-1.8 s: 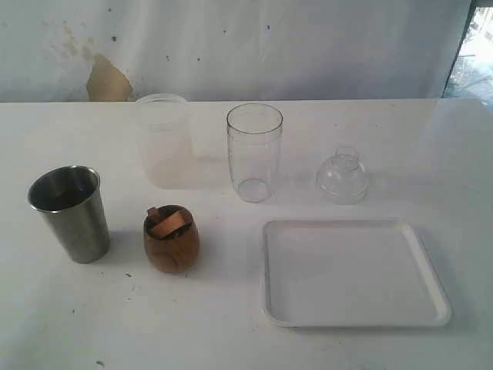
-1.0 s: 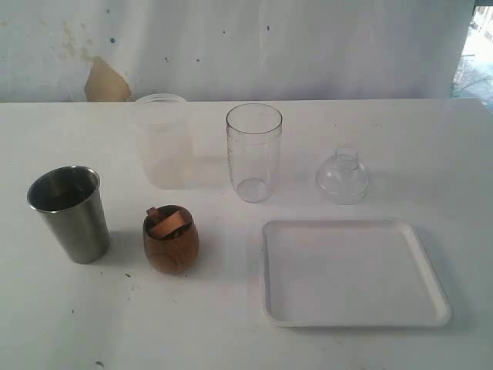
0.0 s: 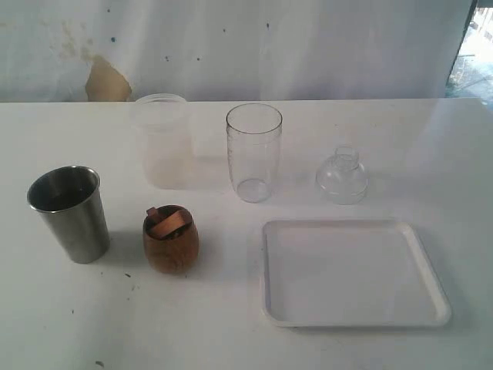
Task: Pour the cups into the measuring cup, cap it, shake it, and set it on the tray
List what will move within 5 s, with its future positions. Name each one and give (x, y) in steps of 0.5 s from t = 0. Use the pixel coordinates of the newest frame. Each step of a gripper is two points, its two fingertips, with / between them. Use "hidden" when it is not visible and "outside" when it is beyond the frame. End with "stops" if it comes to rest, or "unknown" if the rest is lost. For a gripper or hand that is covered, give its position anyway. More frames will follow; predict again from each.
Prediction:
brown wooden cup: (171, 239) (171, 239) (171, 239) (171, 239) (171, 239) (181, 234) stops
wooden pieces and gold coins: (167, 224) (167, 224) (167, 224) (167, 224) (167, 224) (179, 217) stops
robot's left gripper: outside outside/(18, 96) (115, 242)/(148, 294) (128, 246)/(163, 289) (144, 236)/(185, 290) (156, 228)/(196, 283) (153, 216)/(197, 263) (162, 206)/(206, 247) (166, 202)/(207, 248) (167, 205)/(206, 253) (173, 192)/(213, 240)

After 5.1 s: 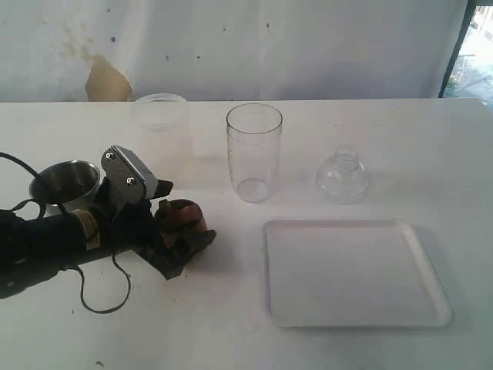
brown wooden cup: (181, 234) (183, 232) (185, 231) (189, 226) (189, 222) (191, 218) (200, 189) (194, 123) (199, 40) (216, 23) (230, 33)
wooden pieces and gold coins: (179, 217) (180, 216) (183, 214) (189, 207) (189, 201) (193, 199) (194, 168) (189, 96) (196, 20) hidden hidden
robot's left gripper: (174, 191)/(213, 238) (181, 205)/(218, 249) (188, 195)/(226, 239) (187, 200)/(224, 244) (188, 201)/(225, 244) (196, 205)/(223, 238) (209, 175)/(238, 205) (202, 109)/(236, 138) (199, 25)/(238, 55) (216, 24)/(249, 58) (232, 24)/(255, 66)

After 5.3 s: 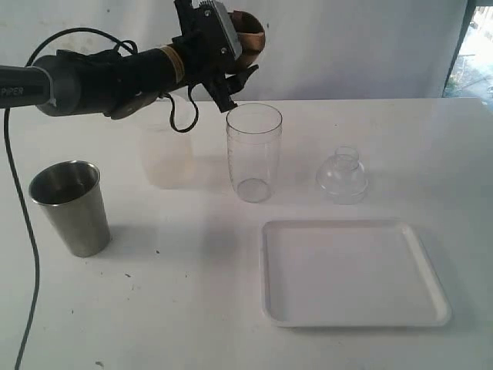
brown wooden cup: (237, 42) (229, 35) (228, 38) (231, 51) (233, 60) (235, 66) (237, 72) (240, 74) (243, 76) (245, 75) (248, 72)
wooden pieces and gold coins: (246, 38) (238, 36) (237, 43) (245, 127) (250, 180) stops
robot's left gripper: (237, 20)/(255, 66) (223, 9)/(242, 56) (228, 5)/(241, 55) (236, 20)/(239, 69) (243, 36)/(237, 82) (249, 44)/(235, 87) (248, 46)/(234, 86) (259, 52)/(241, 90) (265, 45)/(249, 85) (265, 51)/(244, 87) (275, 47)/(249, 79)

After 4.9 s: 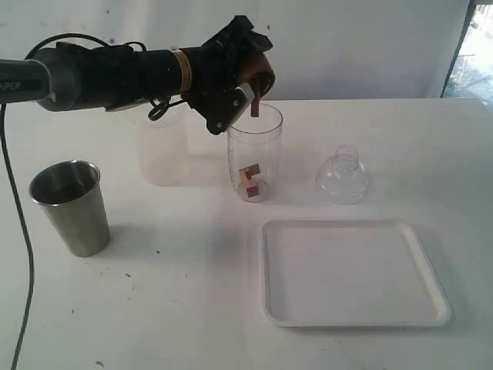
brown wooden cup: (248, 71) (250, 77) (246, 79) (249, 80) (253, 82) (254, 81) (255, 78) (258, 74) (259, 60) (266, 49) (280, 43)
robot's left gripper: (270, 44)/(246, 78) (274, 52)/(245, 80) (272, 55)/(242, 80) (277, 55)/(246, 79) (282, 59)/(249, 79) (286, 66)/(252, 82) (284, 57)/(247, 72) (289, 50)/(253, 69) (284, 29)/(253, 60) (249, 15)/(238, 65) outside/(309, 21)

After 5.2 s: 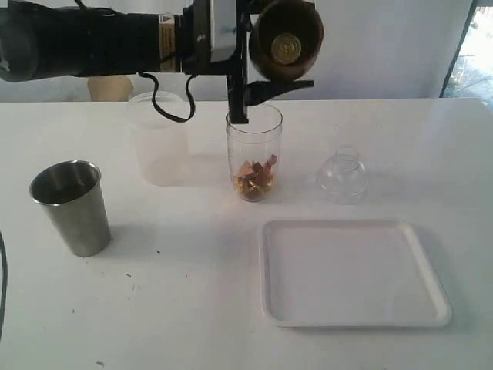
brown wooden cup: (286, 40) (274, 70) (249, 38) (173, 16) (37, 46) (10, 97) (11, 144) (13, 150) stops
robot's left gripper: (312, 12)/(311, 81) (302, 36)/(286, 96) (299, 38)/(288, 101) outside (6, 33)/(50, 44) (3, 99)/(43, 104) (5, 141)/(43, 146) outside/(48, 145) outside/(38, 126) outside/(29, 81) outside/(38, 88)

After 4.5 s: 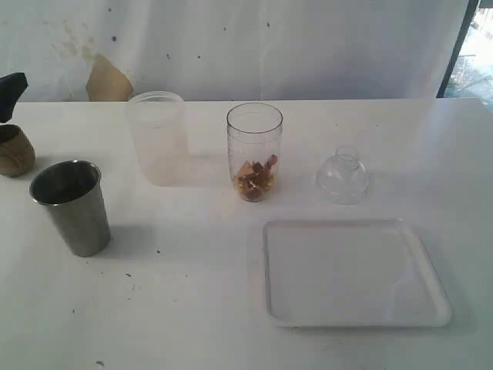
brown wooden cup: (13, 150) (13, 150) (13, 150) (13, 150) (17, 150) (21, 150) (23, 152) (34, 153) (46, 153) stops
robot's left gripper: outside/(29, 81) outside/(38, 88) outside outside outside (1, 141)/(1, 141) outside (20, 164)/(20, 164) (26, 151)/(26, 151) (17, 136)/(17, 136) (16, 145)/(16, 145)

